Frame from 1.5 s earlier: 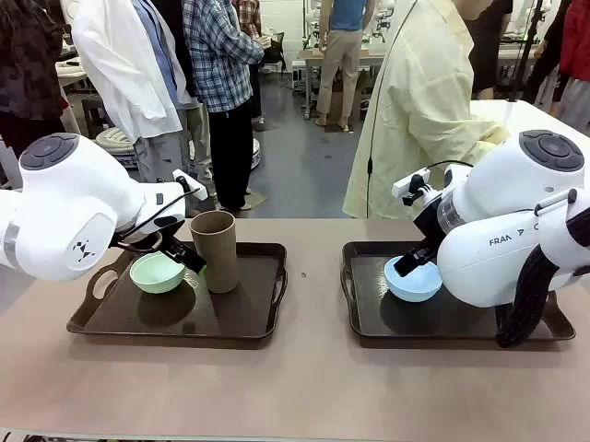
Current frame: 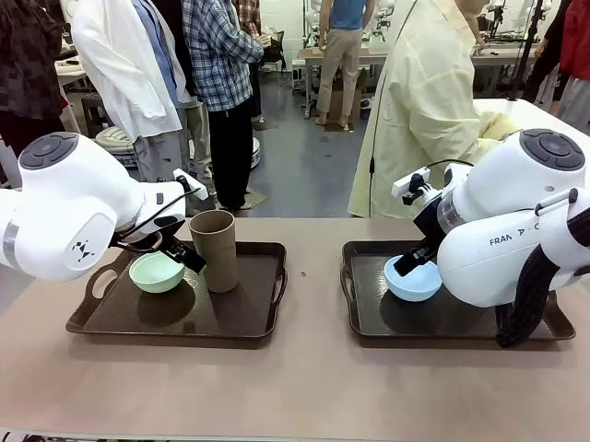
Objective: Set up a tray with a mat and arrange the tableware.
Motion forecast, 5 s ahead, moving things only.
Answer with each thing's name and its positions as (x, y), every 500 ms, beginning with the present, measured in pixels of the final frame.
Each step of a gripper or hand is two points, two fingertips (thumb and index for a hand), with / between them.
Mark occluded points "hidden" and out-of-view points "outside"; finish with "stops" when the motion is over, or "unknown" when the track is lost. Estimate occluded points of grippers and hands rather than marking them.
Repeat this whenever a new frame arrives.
blue cloth mat: hidden hidden (486, 123) (470, 134) (454, 144) (430, 161) (406, 179) (411, 194) stops
hand on the left: outside outside (499, 132)/(503, 136) (470, 136)/(474, 142) (441, 141)/(445, 147) (407, 154)/(412, 162) (374, 168)/(378, 176) (374, 179)/(379, 186) stops
hand on the right: outside outside outside outside (457, 132)/(454, 137) (439, 148)/(437, 155) (421, 165)/(419, 172) (434, 178)/(431, 186) (437, 181)/(434, 188) stops
robot's left gripper: (199, 270)/(171, 250) (178, 255)/(146, 236) (153, 250)/(120, 235) (114, 228)/(89, 241) (62, 214)/(49, 240) (54, 218)/(41, 247) (50, 220)/(36, 249) stops
robot's right gripper: (432, 250)/(400, 271) (444, 255)/(407, 274) (504, 267)/(450, 281) (558, 244)/(512, 231) outside outside outside stops

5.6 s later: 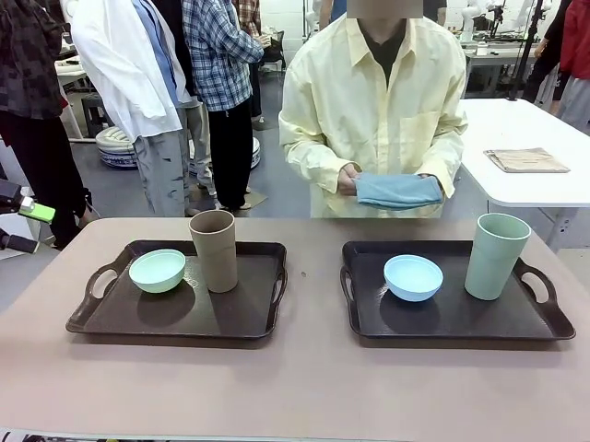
blue cloth mat: (398, 191) (407, 192) (417, 194) (426, 195) (424, 194) (422, 192) (417, 194) (414, 191) (406, 178) (396, 163) (397, 161)
hand on the left: (357, 175)/(363, 183) (377, 167)/(379, 175) (397, 158)/(396, 166) (418, 150)/(412, 157) (418, 142)/(415, 153) (418, 134)/(419, 148) (398, 141)/(400, 152) (366, 145)/(365, 154) (380, 118)/(376, 127) (405, 84)/(399, 93) (421, 84)/(415, 92)
hand on the right: (421, 176)/(419, 183) (417, 167)/(415, 174) (413, 158)/(410, 165) (408, 149)/(406, 157) (416, 145)/(415, 154) (424, 142)/(425, 151) (437, 143)/(443, 151) (482, 143)/(485, 150) (472, 127)/(472, 134) (448, 107)/(446, 113) (423, 92)/(417, 100)
robot's left gripper: (51, 219)/(37, 247) (112, 155)/(86, 180) (238, 173)/(200, 191) (260, 174)/(222, 192) (260, 172)/(221, 190) (318, 179)/(269, 179) (350, 207)/(303, 201) (366, 204)/(319, 202) (359, 207)/(314, 204) (372, 207)/(326, 207) (391, 216)/(346, 217)
robot's right gripper: outside outside outside outside outside outside (566, 220)/(586, 249) (554, 231)/(581, 261) (552, 229)/(578, 259) (531, 229)/(546, 253) (515, 234)/(531, 255)

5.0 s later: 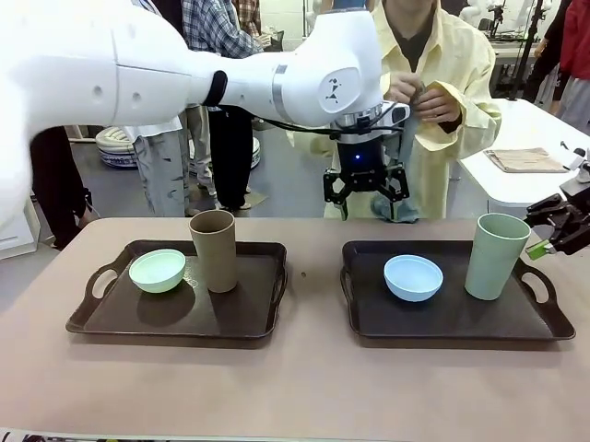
light blue bowl: (413, 277) (413, 277) (413, 277) (413, 277) (413, 277) (413, 277) (413, 277) (411, 277) (414, 270) (412, 253) (410, 196)
tall green cup: (496, 255) (496, 256) (495, 257) (493, 256) (492, 256) (491, 256) (490, 256) (490, 258) (491, 256) (506, 233) (538, 171)
blue cloth mat: (397, 161) (410, 154) (415, 151) (408, 152) (419, 155) (416, 159) (420, 168) (423, 169) (423, 166) (419, 165) (415, 161)
hand on the left: (421, 84)/(415, 92) (382, 104)/(380, 112) outside outside outside outside outside outside outside outside (338, 100)/(342, 107)
hand on the right: (423, 92)/(417, 100) (449, 90)/(444, 97) (458, 93)/(456, 100) (423, 88)/(421, 96) (429, 89)/(427, 96) (434, 97)/(430, 104) (448, 112)/(442, 120) (431, 134)/(429, 141) (432, 148)/(429, 156) (452, 138)/(450, 146) (498, 108)/(492, 118)
robot's left gripper: (391, 216)/(346, 217) (402, 225)/(357, 228) (414, 246)/(368, 248) (416, 260)/(371, 261) (414, 272)/(369, 272) (402, 272)/(360, 268) (383, 274)/(380, 274) (384, 273)/(381, 272) (387, 270)/(385, 270) (385, 258)/(383, 258) (379, 185)/(377, 185)
robot's right gripper: (515, 234)/(531, 255) (510, 245)/(530, 266) (502, 246)/(522, 269) (484, 251)/(503, 275) (477, 254)/(496, 278) (475, 255)/(495, 279) (473, 265)/(481, 276) (473, 265)/(482, 276) (472, 259)/(490, 281) (484, 237)/(503, 260) (514, 165)/(537, 194)

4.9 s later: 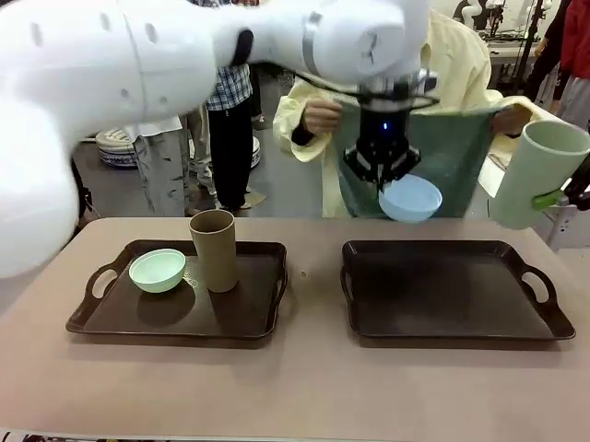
light blue bowl: (410, 198) (411, 187) (412, 178) (412, 178) (412, 178) (412, 178) (412, 178) (412, 178) (410, 193) (407, 230) (404, 249)
tall green cup: (537, 173) (539, 165) (541, 158) (541, 157) (541, 157) (541, 155) (541, 154) (540, 156) (537, 172) (530, 211) (519, 239)
blue cloth mat: (415, 162) (416, 156) (424, 166) (456, 236) (454, 287) (458, 311) (458, 309) (456, 306) stops
hand on the left: (337, 102)/(342, 109) (338, 93)/(343, 100) (342, 107)/(348, 115) (359, 215)/(368, 227) (357, 270)/(356, 290) (348, 254)/(335, 275) (350, 227)/(343, 238) (339, 211)/(335, 219) (332, 201)/(330, 208) outside outside
hand on the right: (496, 111)/(490, 121) (506, 94)/(499, 105) (522, 104)/(514, 116) (567, 223)/(559, 234) (575, 269)/(586, 294) (537, 246)/(559, 277) (493, 231)/(511, 241) (482, 213)/(494, 219) (476, 203)/(483, 205) outside outside
robot's left gripper: (379, 197)/(377, 197) (378, 177)/(376, 177) (378, 177)/(376, 177) (378, 177)/(376, 177) (378, 177)/(376, 177) (378, 177)/(376, 177) (378, 177)/(376, 177) (378, 177)/(376, 177) (380, 181)/(377, 181) (378, 226)/(376, 226) (375, 250)/(373, 250)
robot's right gripper: (511, 175)/(534, 203) (514, 156)/(538, 185) (515, 159)/(539, 187) (515, 159)/(539, 187) (515, 159)/(538, 187) (515, 159)/(538, 187) (515, 159)/(538, 187) (515, 159)/(538, 187) (514, 162)/(537, 190) (505, 207)/(528, 234) (496, 240)/(518, 266)

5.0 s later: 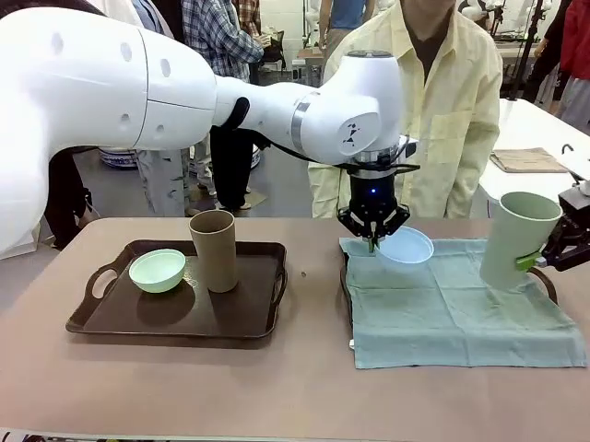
light blue bowl: (404, 249) (404, 254) (407, 262) (414, 272) (412, 275) stops
tall green cup: (519, 239) (513, 245) (506, 253) (492, 269) stops
beige cloth mat: (526, 160) (526, 160) (526, 160) (526, 160) (526, 160) (526, 160) (526, 160) (528, 160) (551, 129) (522, 87) (485, 99)
hand on the left: outside outside outside outside outside (535, 152)/(544, 155) (547, 162)/(558, 166) (551, 169)/(561, 172) (567, 129)/(573, 129) (531, 81)/(541, 81) (492, 97)/(498, 101)
hand on the right: outside outside outside outside (509, 126)/(518, 118) (508, 130)/(515, 121) (526, 133)/(533, 128) outside (541, 113)/(552, 111) (503, 83)/(515, 78) (471, 96)/(481, 92)
robot's left gripper: (375, 250)/(373, 250) (375, 256)/(373, 256) (377, 264)/(375, 264) (386, 272)/(384, 272) (385, 276)/(383, 276) (386, 280)/(373, 279) (385, 261)/(350, 261) (364, 227)/(319, 227) (331, 198)/(283, 188) (289, 158)/(238, 146) (286, 155)/(235, 143)
robot's right gripper: (496, 240)/(518, 266) (493, 246)/(513, 271) (485, 254)/(506, 279) (472, 269)/(493, 295) (472, 270)/(492, 297) (474, 267)/(497, 297) (499, 270)/(521, 300) (547, 242)/(564, 268) outside/(588, 219) (565, 159)/(537, 173) (559, 152)/(528, 167)

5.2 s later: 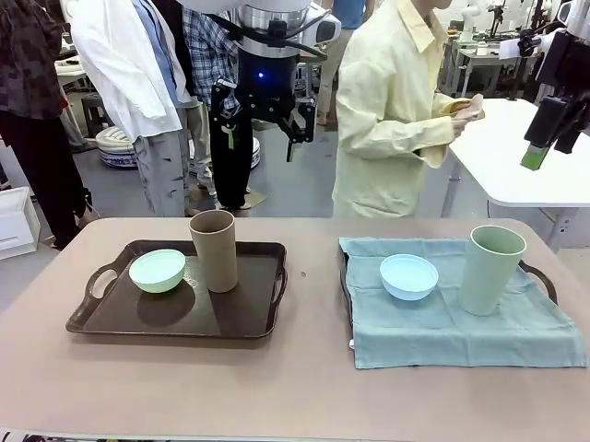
beige cloth mat: (469, 109) (395, 126) (327, 140) (283, 145) (239, 149) (218, 157) (202, 165) (192, 170) (193, 170) (201, 167) (207, 164)
hand on the left: (476, 110)/(480, 116) (382, 115)/(386, 122) (299, 119)/(303, 127) (261, 120)/(264, 130) (223, 120)/(225, 134) (197, 130)/(202, 143) (176, 141)/(181, 153) (162, 148)/(169, 159) (163, 148)/(170, 160) (169, 146)/(176, 157) (173, 144)/(182, 154)
hand on the right: (458, 106)/(468, 103) (404, 115)/(407, 117) (350, 123)/(348, 130) (299, 128)/(296, 135) (247, 133)/(245, 140) (231, 138)/(228, 146) (224, 143)/(221, 151) (219, 147)/(215, 154) (222, 145)/(217, 153) (230, 140)/(225, 148) (236, 135)/(231, 142)
robot's left gripper: (288, 157)/(236, 145) (287, 156)/(236, 144) (287, 157)/(236, 145) (227, 164)/(171, 164) (134, 162)/(79, 175) (102, 172)/(67, 202) (104, 173)/(70, 203) (59, 156)/(46, 203) (30, 171)/(28, 221) (44, 175)/(40, 223) (42, 179)/(38, 227)
robot's right gripper: (561, 152)/(530, 167) (559, 152)/(529, 167) (562, 151)/(531, 166) outside/(560, 166) outside outside outside outside outside outside outside

